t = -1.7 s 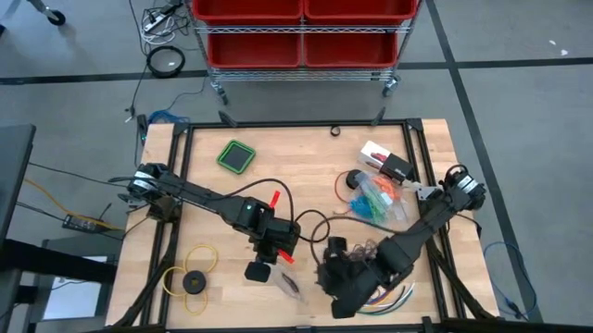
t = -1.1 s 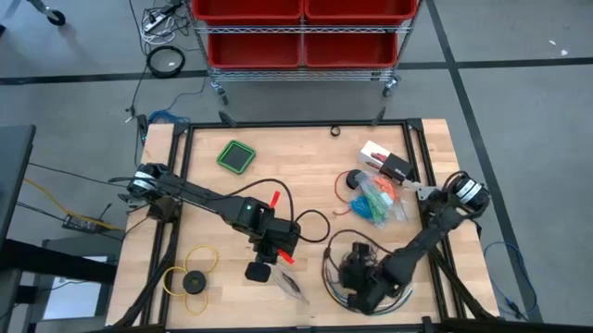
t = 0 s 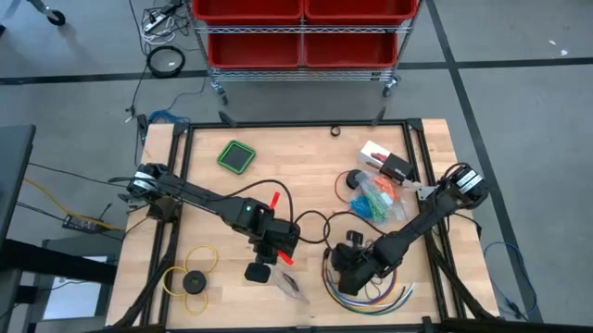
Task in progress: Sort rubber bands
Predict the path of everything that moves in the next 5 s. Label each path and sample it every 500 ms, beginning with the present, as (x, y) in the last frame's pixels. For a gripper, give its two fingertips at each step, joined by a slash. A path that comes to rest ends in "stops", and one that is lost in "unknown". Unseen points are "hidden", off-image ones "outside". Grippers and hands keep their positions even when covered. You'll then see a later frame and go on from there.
dark rubber band: hidden hidden hidden hidden hidden hidden hidden (319, 265) (292, 277) (276, 281) (282, 289)
robot's right gripper: (336, 265)/(336, 261) (343, 272)/(343, 268) (344, 269)/(344, 267) (333, 262)/(333, 262) (330, 282)/(329, 276) (339, 283)/(338, 273) (338, 282)/(337, 277) (333, 272)/(333, 272) (306, 284)/(306, 284) (283, 284)/(283, 284) (292, 291)/(292, 291)

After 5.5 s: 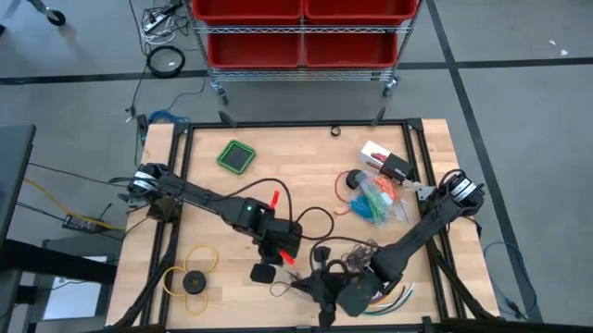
dark rubber band: (280, 289) (292, 279) stops
dark rubber band: hidden hidden hidden hidden hidden (363, 280) (348, 272) (327, 274) (309, 278) (299, 282) (295, 289)
robot's right gripper: (293, 285)/(293, 285) (301, 280)/(301, 278) (313, 284)/(314, 273) (358, 281)/(359, 273) (369, 278)/(372, 271) (372, 270)/(372, 270) (364, 266)/(364, 266) (342, 272)/(342, 272) (317, 274)/(317, 274) (304, 280)/(304, 280) (297, 286)/(297, 286)

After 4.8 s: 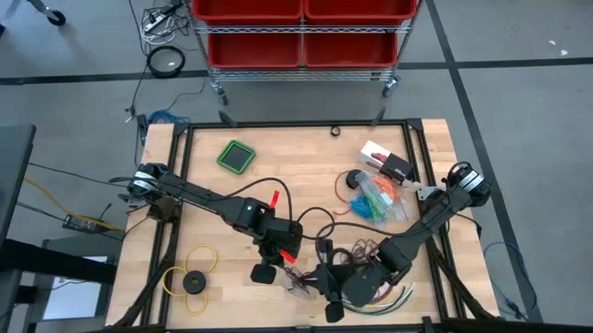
robot's right gripper: (300, 281)/(300, 281) (296, 286)/(296, 286) (295, 291)/(295, 288) (301, 299)/(299, 290) (340, 305)/(339, 296) (363, 282)/(365, 276) (366, 280)/(366, 279) (364, 273)/(364, 272) (361, 268)/(362, 268) (357, 262)/(359, 254) (351, 259)/(353, 253)

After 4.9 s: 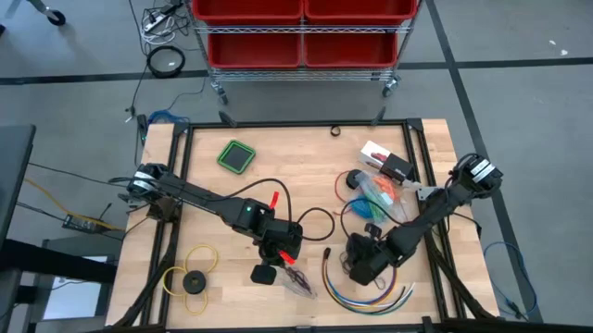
dark rubber band: hidden hidden hidden (352, 257) (351, 243) (352, 235) (349, 241) (349, 243) (347, 242) (343, 243) (328, 253)
robot's right gripper: (351, 258)/(353, 251) (349, 257)/(349, 257) (341, 257)/(341, 257) (357, 246)/(357, 246) (354, 228)/(354, 228) (358, 226)/(360, 222) (352, 240)/(356, 231) (346, 245)/(348, 238) (349, 240)/(351, 233) (347, 237)/(347, 237) (331, 246)/(331, 246)

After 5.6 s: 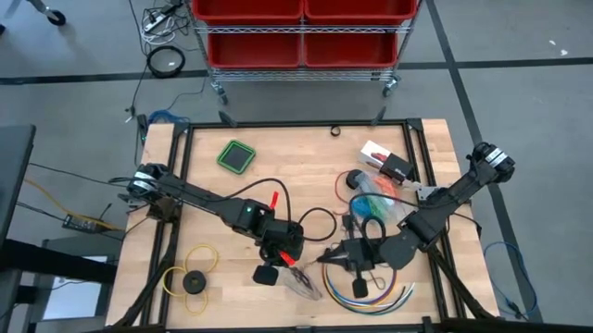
dark rubber band: (309, 265) (304, 277) (303, 281) (305, 284) (303, 286) (304, 277) (303, 274) (301, 274) stops
robot's right gripper: (319, 260)/(319, 260) (308, 274)/(308, 274) (307, 277)/(307, 277) (307, 278)/(307, 278) (304, 279)/(304, 279) (310, 270)/(310, 270) (325, 273)/(325, 264) (355, 268)/(356, 262) (376, 276)/(377, 271) (376, 277)/(377, 273) (374, 282)/(375, 277)

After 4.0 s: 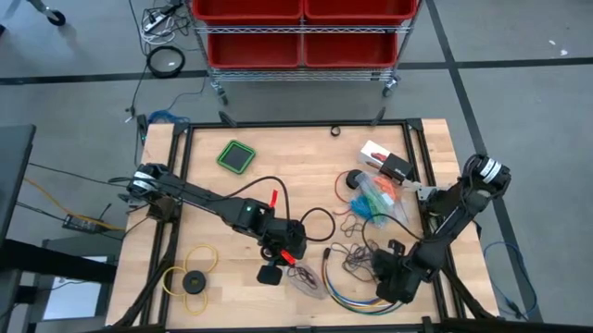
robot's right gripper: (376, 276)/(377, 271) (376, 277)/(377, 273) (374, 282)/(375, 277) (374, 276)/(376, 271) (379, 287)/(380, 282) (379, 283)/(380, 280) (379, 277)/(380, 277) (371, 289)/(374, 280) (375, 279)/(375, 279) (362, 277)/(363, 277) (337, 282)/(337, 282)

